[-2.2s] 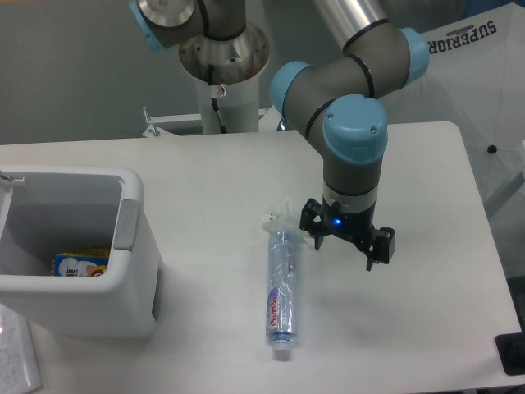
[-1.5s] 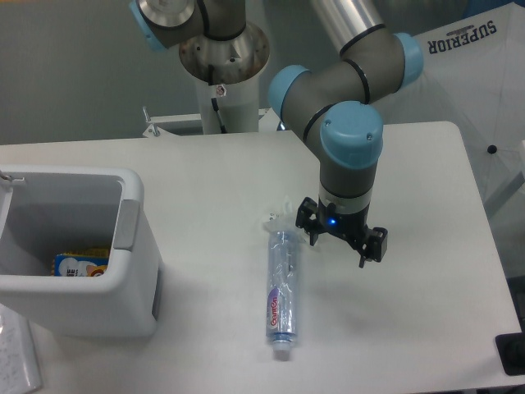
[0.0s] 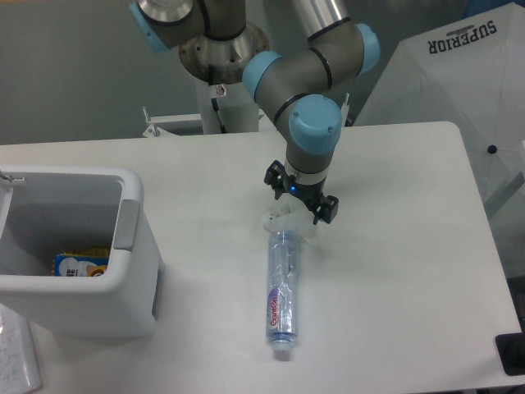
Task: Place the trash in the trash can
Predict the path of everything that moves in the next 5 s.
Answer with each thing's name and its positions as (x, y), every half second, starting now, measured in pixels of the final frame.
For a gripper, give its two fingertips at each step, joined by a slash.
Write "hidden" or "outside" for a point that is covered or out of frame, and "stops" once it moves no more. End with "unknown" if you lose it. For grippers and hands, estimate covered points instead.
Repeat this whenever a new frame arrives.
crumpled white plastic wrapper: (286, 223) (284, 223) (281, 223) (280, 217) (263, 208) (219, 202) (159, 202) (94, 234) (58, 251) hidden hidden
gripper: (314, 218)/(279, 195) (323, 220)/(296, 205) (311, 226)/(297, 217) (303, 226)/(303, 226) (295, 204)/(295, 204) (248, 200)/(248, 200) (201, 187)/(201, 187) (124, 180)/(124, 180) (125, 213)/(77, 173) (189, 238)/(136, 203) (291, 289)/(238, 266)

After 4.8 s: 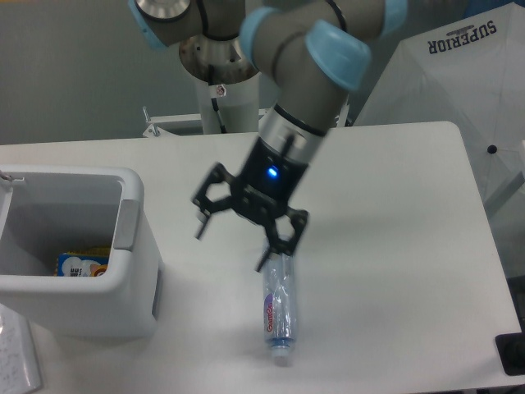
clear plastic water bottle: (279, 296) (279, 296) (279, 296) (279, 296) hidden (279, 296) (277, 296) (271, 299) (251, 307) (216, 308) (159, 283)
gripper: (260, 264)/(206, 235) (316, 310)/(263, 295) (309, 332)/(258, 326) (306, 338)/(257, 337) (298, 337)/(251, 335) (297, 332)/(252, 329) (289, 329)/(260, 327) (287, 334)/(261, 332) (275, 343)/(246, 342) (236, 337)/(199, 329) (182, 315)/(139, 296)

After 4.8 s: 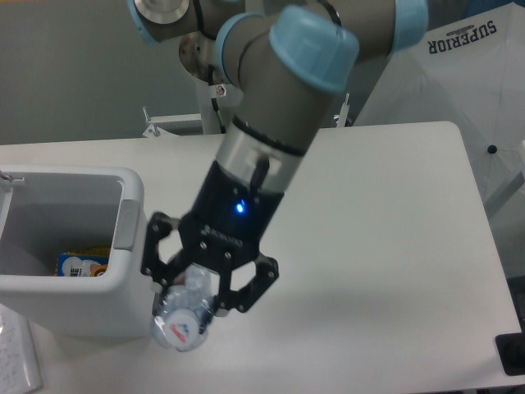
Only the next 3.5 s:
clear plastic water bottle: (185, 302) (107, 245) (49, 226) (39, 251) (92, 258) (100, 258) stops
gripper: (199, 326)/(157, 310) (122, 275)/(76, 247) (18, 242)/outside (28, 254)/outside (56, 261)/outside (188, 273)/(124, 233) (290, 281)/(231, 257) (339, 263)/(286, 250)

